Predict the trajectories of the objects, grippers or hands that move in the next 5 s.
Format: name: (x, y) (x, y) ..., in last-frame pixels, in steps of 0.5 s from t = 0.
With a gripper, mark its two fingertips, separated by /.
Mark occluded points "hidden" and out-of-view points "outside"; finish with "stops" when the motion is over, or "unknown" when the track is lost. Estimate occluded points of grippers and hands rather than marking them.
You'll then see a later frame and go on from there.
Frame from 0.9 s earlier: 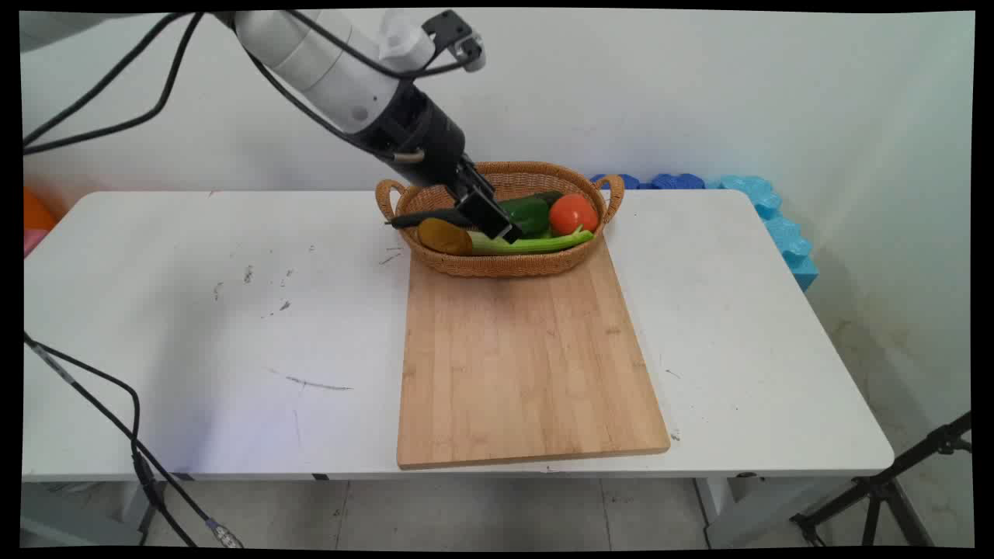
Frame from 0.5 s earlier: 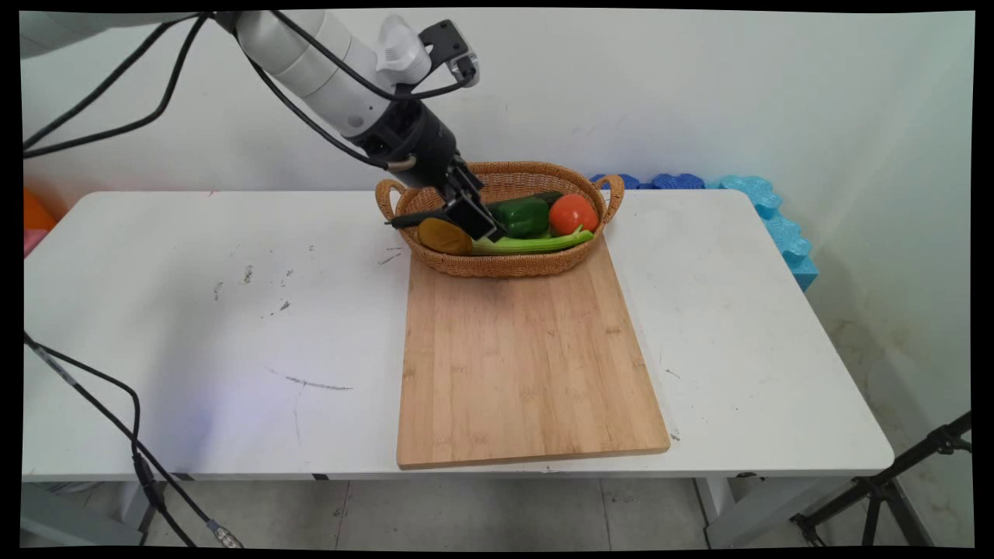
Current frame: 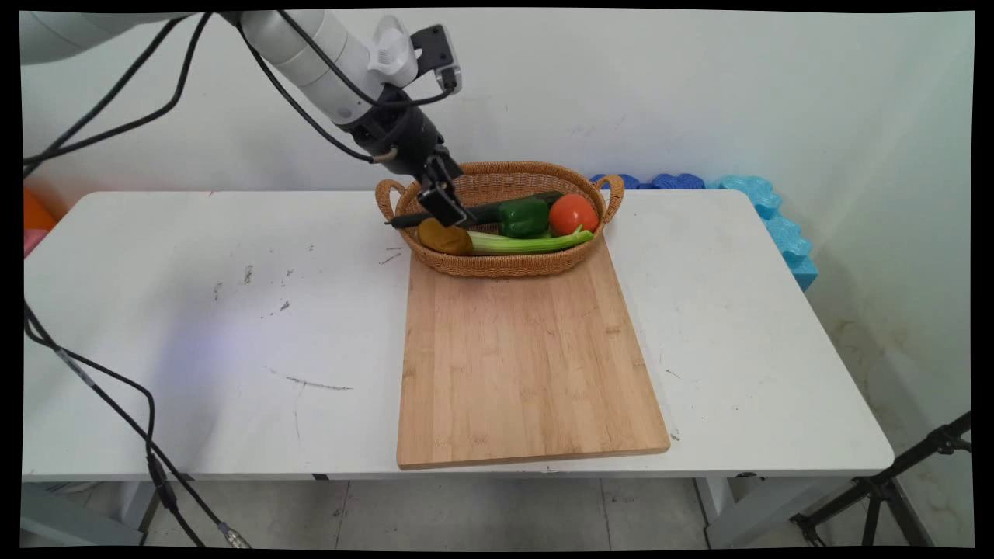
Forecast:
brown potato: (444, 236) (444, 236) (444, 236) (445, 237) (448, 240) (453, 231) (465, 227) (484, 230) (509, 265) (529, 295) (544, 312)
robot gripper: (461, 228)/(474, 220) (441, 243)/(453, 231) (435, 250)/(448, 222) (434, 254)/(447, 218) (441, 254)/(452, 225) (449, 245)/(459, 218) (464, 240)/(473, 215) (484, 243)/(493, 218) (510, 279)/(519, 252) (532, 309)/(538, 281) (548, 325)/(551, 297)

